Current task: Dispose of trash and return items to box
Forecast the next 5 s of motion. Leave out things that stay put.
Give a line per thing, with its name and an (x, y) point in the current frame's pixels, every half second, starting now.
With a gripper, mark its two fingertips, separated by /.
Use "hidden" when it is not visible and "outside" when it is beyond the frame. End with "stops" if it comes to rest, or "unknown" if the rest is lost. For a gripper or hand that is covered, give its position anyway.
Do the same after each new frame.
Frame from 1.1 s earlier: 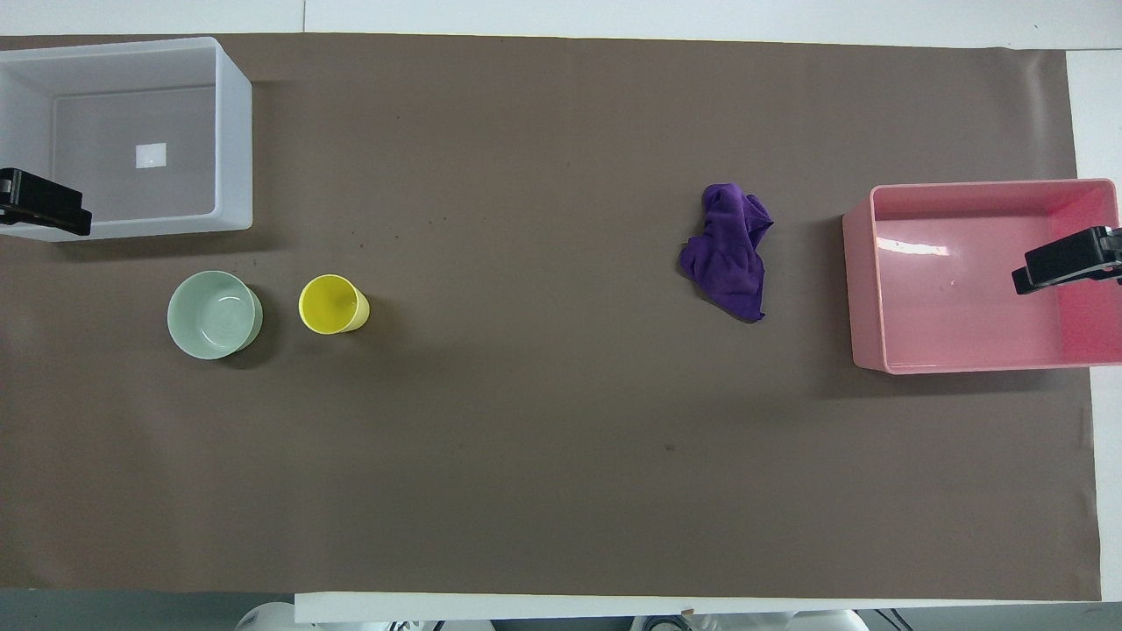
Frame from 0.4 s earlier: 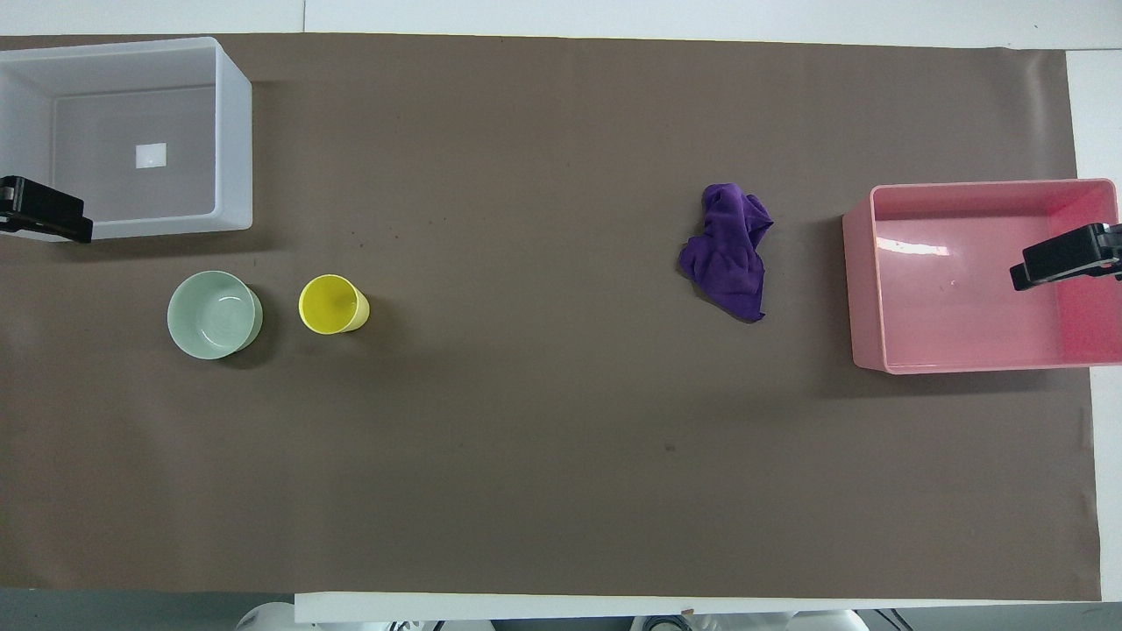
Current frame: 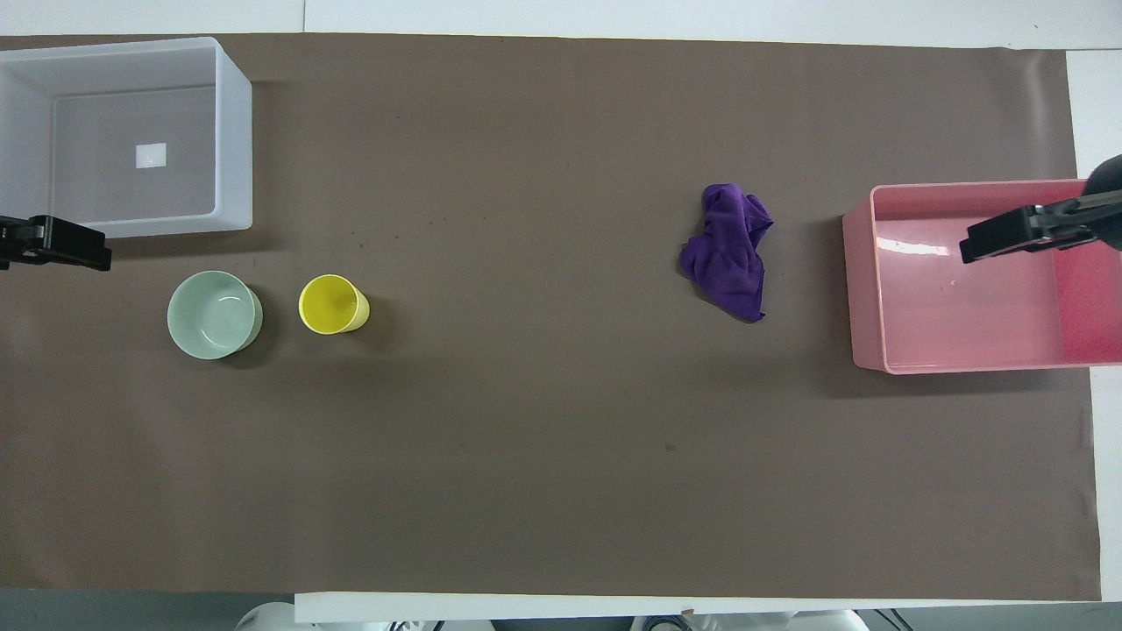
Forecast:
pale green bowl: (214, 314) (214, 314) (214, 314) (228, 317) (142, 276) (107, 147) (158, 144) (168, 147) stops
yellow cup: (333, 303) (333, 303) (333, 303) (333, 303) (333, 303) (333, 303) (333, 303) (333, 303) (333, 303) (332, 303) (294, 262)
purple cloth: (728, 252) (728, 252) (728, 252) (728, 248) (772, 237) (935, 260) (995, 289) (956, 302) (936, 305) stops
robot's left gripper: (98, 260)/(4, 260) (157, 301)/(81, 309) (216, 324)/(170, 332) (196, 323)/(191, 324) (95, 295)/(92, 295) (61, 162)/(59, 163) (132, 153)/(120, 159) (154, 170)/(82, 190) (308, 288)/(242, 303) (319, 307)/(288, 315) (296, 286)/(295, 286)
robot's right gripper: (1048, 235)/(960, 247) (830, 208)/(759, 220) (774, 234)/(720, 241) (746, 237)/(740, 238) (790, 221)/(786, 221) (968, 243)/(962, 244) (1048, 281)/(1043, 282) (992, 291)/(981, 292) (1008, 271)/(955, 279) (956, 244)/(883, 256) (1039, 257)/(951, 269)

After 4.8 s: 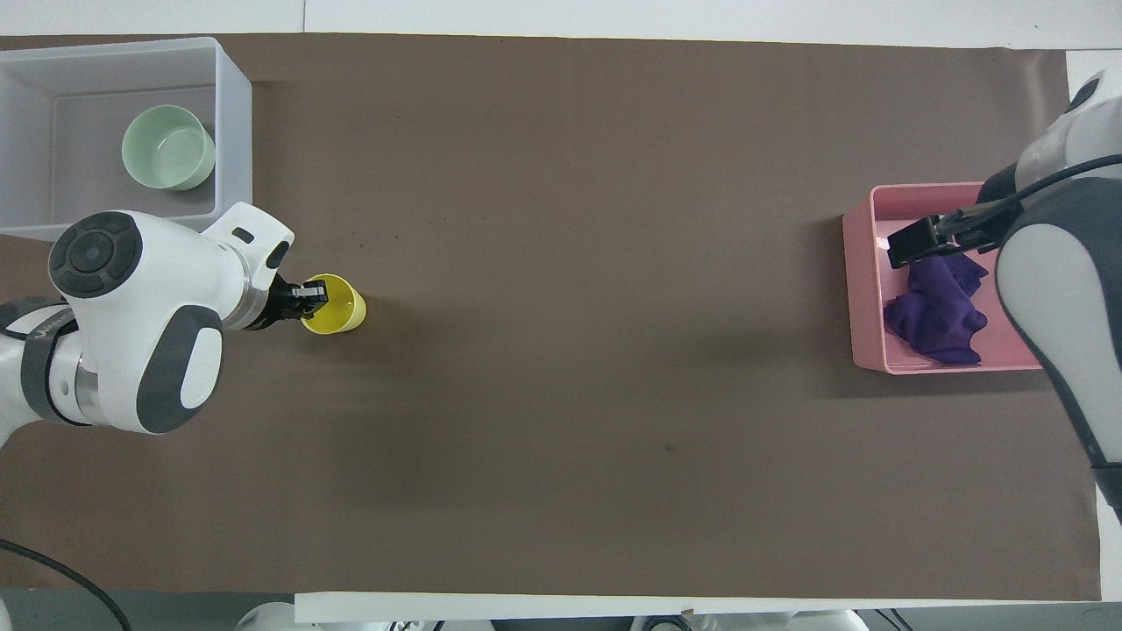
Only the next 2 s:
yellow cup: (330, 303) (254, 218) (172, 155) (161, 146) (163, 147)
robot's left gripper: (306, 308)/(303, 309) (217, 226)/(215, 227) (87, 146)/(85, 147) (142, 153)/(116, 169) (78, 189)/outside
robot's right gripper: (977, 243)/(897, 256) (1096, 283)/(999, 296) (1110, 303)/(1012, 315) stops

